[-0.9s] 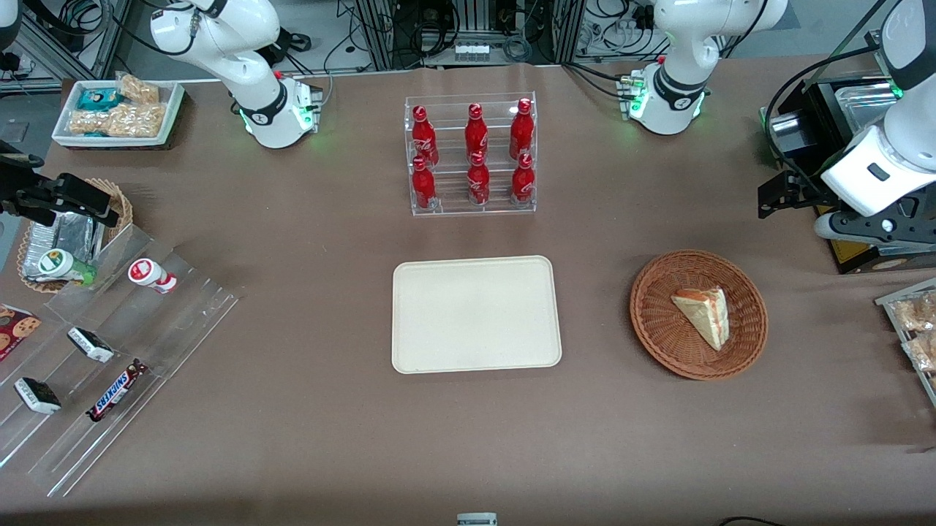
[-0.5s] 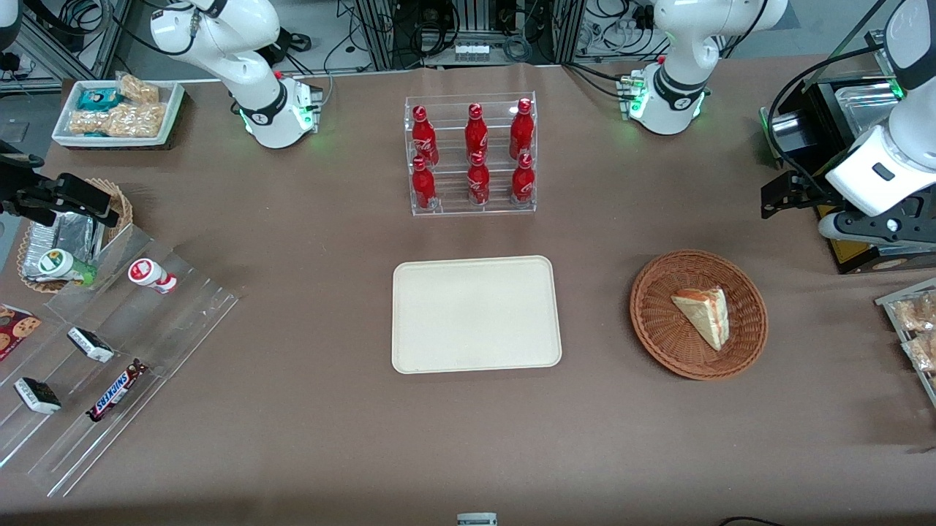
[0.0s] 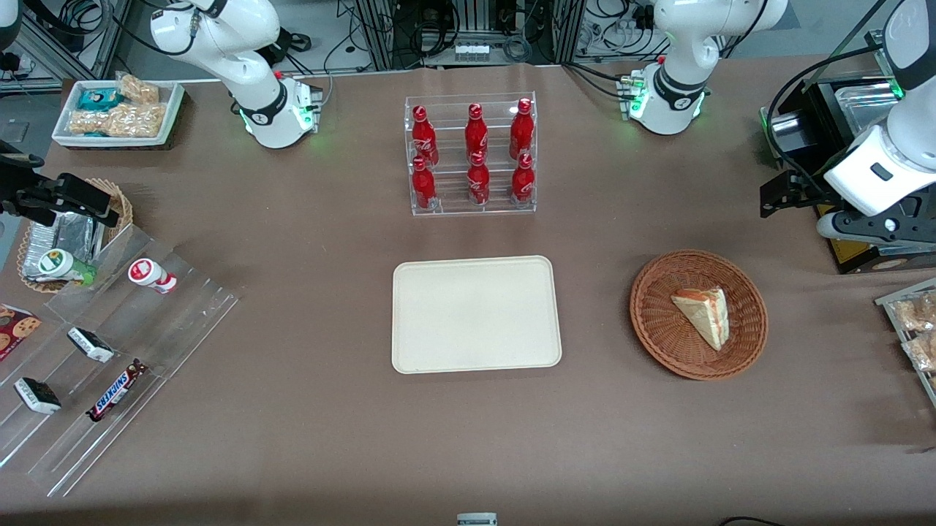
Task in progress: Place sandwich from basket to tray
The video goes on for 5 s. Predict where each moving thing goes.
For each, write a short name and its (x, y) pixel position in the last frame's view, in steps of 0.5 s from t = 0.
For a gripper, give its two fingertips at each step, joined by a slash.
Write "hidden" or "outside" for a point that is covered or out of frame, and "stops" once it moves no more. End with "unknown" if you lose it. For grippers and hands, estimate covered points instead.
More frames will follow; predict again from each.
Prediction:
triangular sandwich: (705, 314) (705, 314) (705, 314) (705, 314) (705, 314) (704, 317) (678, 328) (575, 332) (494, 320) (481, 312) (478, 310)
gripper: (764, 213)/(824, 219) (763, 226)/(819, 230) (727, 268)/(775, 270) (708, 289)/(748, 280) (703, 315)/(730, 289) (705, 316)/(718, 301) (685, 322)/(692, 316) (574, 318)/(579, 315) (493, 306)/(499, 305) (477, 297)/(484, 296) (457, 306)/(492, 299)

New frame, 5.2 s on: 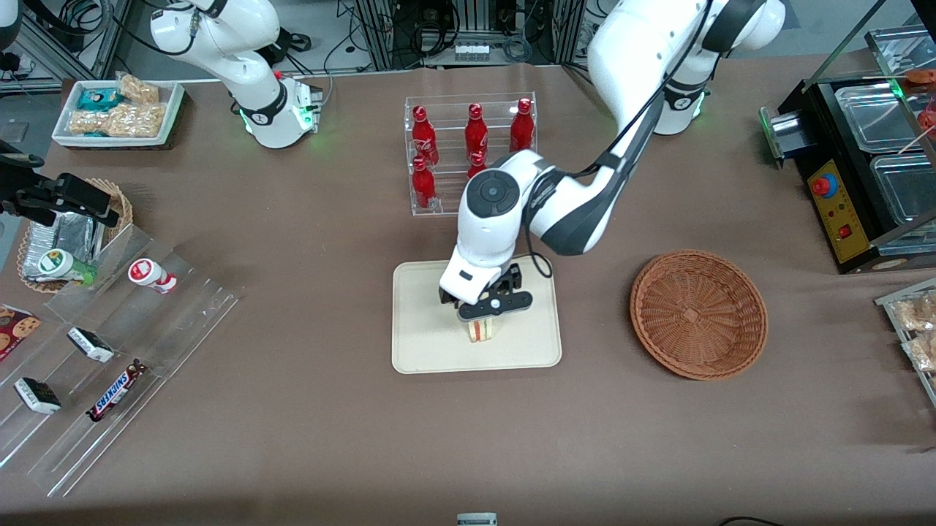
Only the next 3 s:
gripper: (456, 306)/(499, 297) (550, 313)/(597, 302) (649, 288)/(698, 282) (710, 257)/(764, 254) (757, 231)/(816, 235) (765, 227)/(825, 233) (760, 223)/(820, 230)

